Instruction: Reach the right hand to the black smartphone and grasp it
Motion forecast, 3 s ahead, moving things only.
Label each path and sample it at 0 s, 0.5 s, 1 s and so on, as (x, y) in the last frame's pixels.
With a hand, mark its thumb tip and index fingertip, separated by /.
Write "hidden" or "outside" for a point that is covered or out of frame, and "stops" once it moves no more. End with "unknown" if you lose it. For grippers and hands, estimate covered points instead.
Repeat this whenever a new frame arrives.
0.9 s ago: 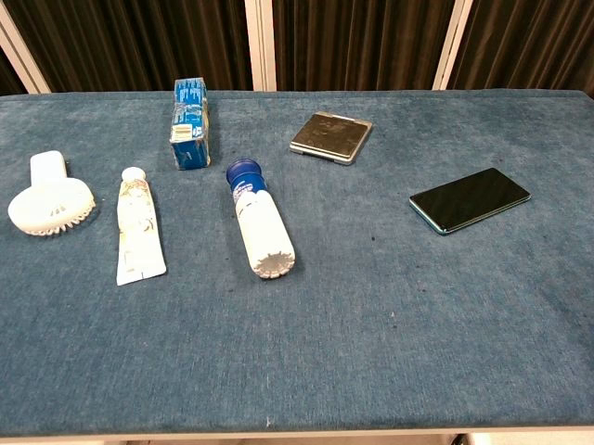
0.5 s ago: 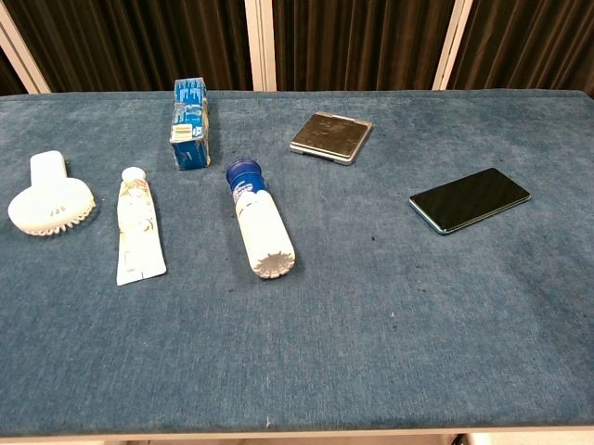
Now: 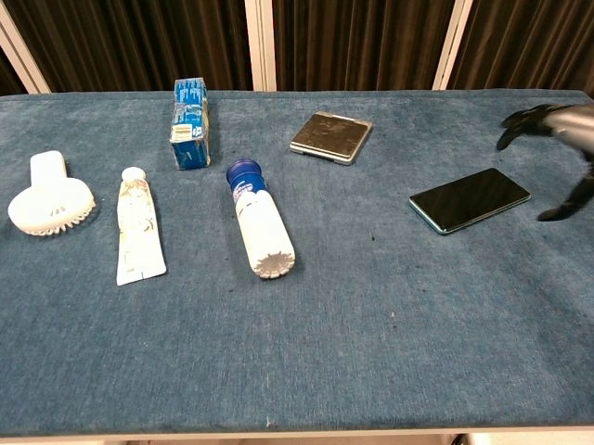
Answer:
black smartphone with teal back: (470, 200) (470, 200) (469, 199) (468, 192) (469, 185) (456, 175) (452, 182)
right robot hand: (539, 218)/(499, 148) (507, 224)/(475, 170) (486, 222)/(462, 179) (483, 203)/(459, 182) (486, 180)/(461, 177) (474, 160)/(439, 132) (497, 131)/(467, 91)

